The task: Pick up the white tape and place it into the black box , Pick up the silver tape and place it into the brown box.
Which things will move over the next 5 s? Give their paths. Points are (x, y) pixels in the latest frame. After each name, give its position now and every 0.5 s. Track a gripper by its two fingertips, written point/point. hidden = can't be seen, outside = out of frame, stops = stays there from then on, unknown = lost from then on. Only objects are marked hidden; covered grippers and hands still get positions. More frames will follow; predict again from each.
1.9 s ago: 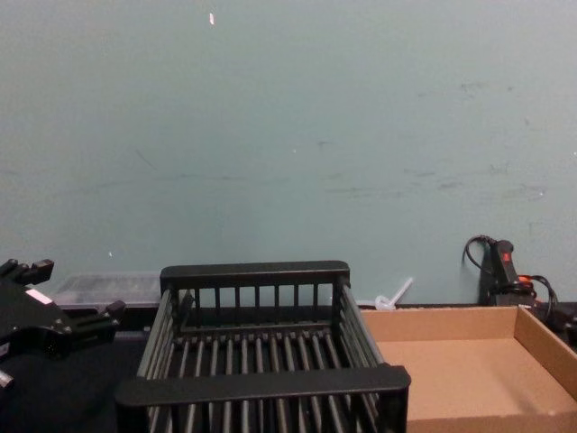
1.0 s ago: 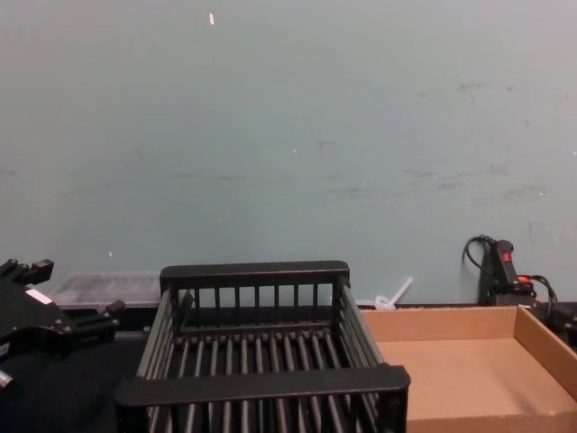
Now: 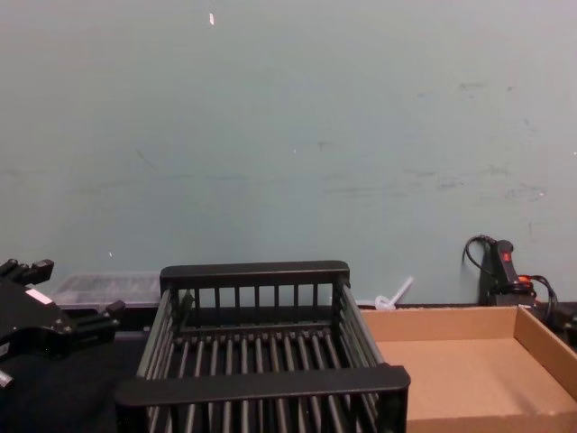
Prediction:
right gripper: (568, 328)/(575, 293) (565, 321)/(575, 286) (552, 296)/(575, 265) (552, 341)/(575, 304) (562, 403)/(575, 363) outside outside outside outside outside outside

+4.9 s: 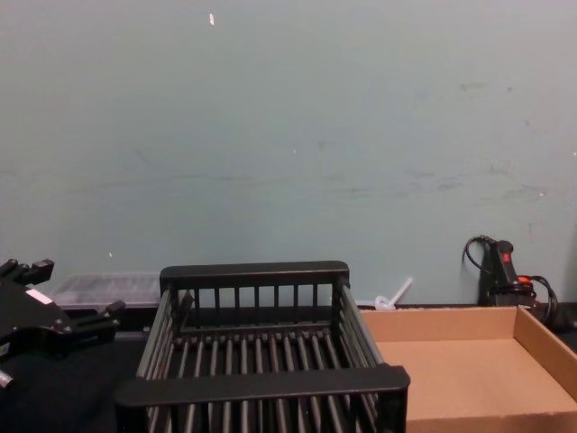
silver tape roll: hidden hidden hidden hidden hidden (523, 366) (495, 312) (477, 302) (463, 324) (463, 335) (462, 370)
right gripper: outside outside outside outside outside (532, 338)/(545, 328) (505, 288)/(517, 279) (485, 280)/(496, 272) (470, 302)/(482, 294) (465, 304)/(485, 293) (453, 309)/(496, 287)

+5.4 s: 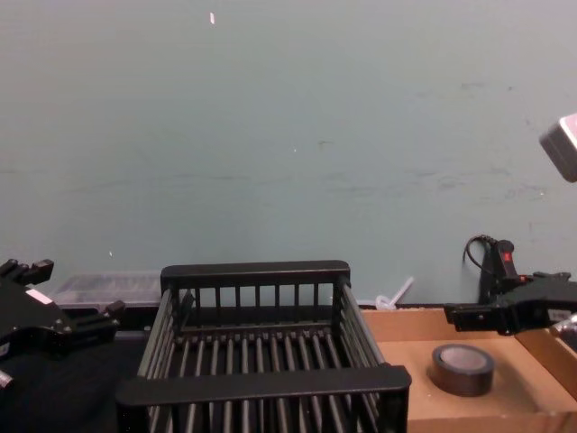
right gripper: (446, 313)/(503, 284) (459, 318)/(516, 286) (471, 323)/(528, 287) (474, 358)/(529, 313) (455, 425)/(502, 369) (397, 431)/(437, 400) (343, 431)/(381, 421) outside outside outside outside

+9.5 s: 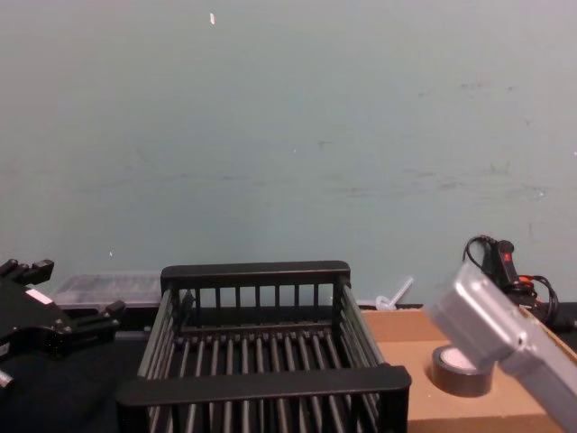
white tape roll: hidden hidden (316, 355) (313, 305) (304, 278) (291, 287) (284, 302) (278, 357) (276, 382) stops
right gripper: outside outside (324, 314)/(334, 302) (325, 271)/(335, 261) (320, 253)/(330, 244) (308, 264)/(317, 256) (300, 279)/(309, 271) (291, 284)/(315, 270) (280, 290)/(325, 264) (276, 290)/(331, 258) (311, 267)/(369, 237)

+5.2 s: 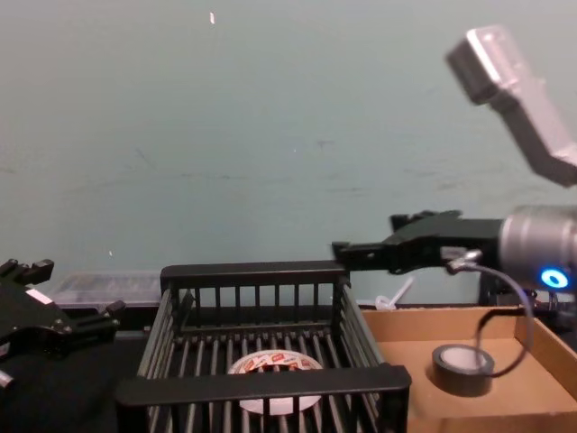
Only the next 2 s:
right gripper: (334, 253)/(393, 224) (435, 253)/(500, 224) (473, 304)/(541, 266) (472, 316)/(539, 275) (472, 316)/(539, 275)

